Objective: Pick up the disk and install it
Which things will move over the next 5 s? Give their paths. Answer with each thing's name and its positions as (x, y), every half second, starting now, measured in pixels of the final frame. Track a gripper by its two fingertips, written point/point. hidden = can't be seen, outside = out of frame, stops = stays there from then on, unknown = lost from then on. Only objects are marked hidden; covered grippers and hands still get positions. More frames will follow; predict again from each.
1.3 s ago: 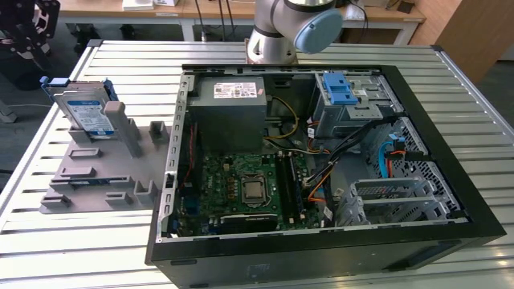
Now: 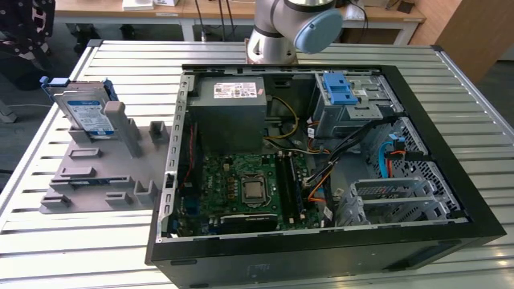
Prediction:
gripper: (46, 69)/(45, 69) (46, 69)/(45, 69) (47, 70)/(46, 70) (47, 71)/(46, 71) (48, 70)/(48, 71) (50, 71)/(50, 71) (51, 72)/(51, 73) (53, 69)/(48, 76) (57, 67)/(47, 81) (59, 68)/(46, 86) (62, 70)/(49, 88)

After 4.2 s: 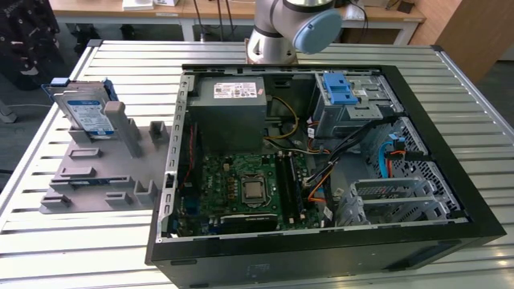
gripper: (58, 67)/(47, 84) (59, 69)/(46, 87) (63, 72)/(50, 90) (65, 75)/(53, 93) (65, 75)/(53, 93) (65, 75)/(53, 93) (66, 79)/(54, 97) (67, 82)/(56, 99) (68, 84)/(58, 98) stops

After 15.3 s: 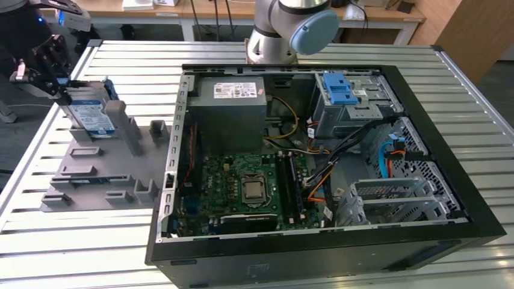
hard disk in blue caddy: (86, 109) (86, 109) (86, 109) (85, 109) (85, 107) (84, 106) (83, 104) (82, 103) (82, 102) stops
gripper: (71, 95)/(65, 106) (71, 96)/(66, 105) (71, 96)/(66, 105) (70, 95)/(65, 105) (69, 93)/(64, 103) (68, 91)/(62, 101) (67, 89)/(61, 99) (66, 89)/(61, 99) (66, 88)/(60, 98) (65, 87)/(59, 96) (64, 85)/(58, 94)

